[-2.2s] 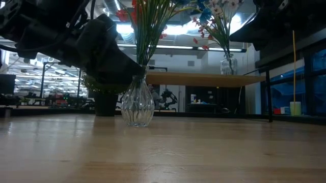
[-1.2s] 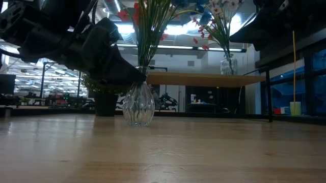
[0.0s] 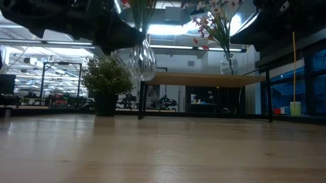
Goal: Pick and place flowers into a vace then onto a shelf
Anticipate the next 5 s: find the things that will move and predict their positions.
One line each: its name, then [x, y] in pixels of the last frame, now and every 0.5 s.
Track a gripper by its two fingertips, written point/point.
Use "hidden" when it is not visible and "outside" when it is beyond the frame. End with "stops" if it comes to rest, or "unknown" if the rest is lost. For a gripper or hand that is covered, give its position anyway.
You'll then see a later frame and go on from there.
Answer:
teardrop glass vase with flowers: [142, 57] [151, 54] [159, 52] [167, 61] [167, 61] [168, 62] stops
robot's left gripper: [145, 43]/[146, 40] [148, 35]/[150, 32] [161, 40]/[163, 39] [168, 52]/[170, 51] [168, 52]/[170, 51] [170, 54]/[173, 54] [170, 54]/[174, 53] [168, 52]/[174, 51] [167, 53]/[172, 52] [165, 53]/[170, 52] [155, 43]/[159, 42]
robot's right gripper: [232, 43]/[232, 44] [232, 43]/[231, 43] [231, 43]/[231, 43] [226, 49]/[226, 49] [226, 52]/[226, 52] stops

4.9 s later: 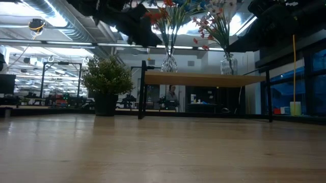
robot's left gripper: [158, 45]/[162, 44] [139, 31]/[139, 30] [110, 28]/[110, 28] [97, 31]/[96, 31] [95, 37]/[95, 37] [95, 39]/[95, 39] [95, 40]/[95, 40] [95, 41]/[95, 41] [95, 46]/[95, 46] stops
robot's right gripper: [227, 53]/[227, 53] [227, 53]/[227, 53] [221, 50]/[221, 51] [224, 39]/[224, 39] [248, 26]/[248, 27] [254, 38]/[254, 38] [255, 40]/[255, 41] [255, 43]/[255, 43] [255, 47]/[255, 47] stops

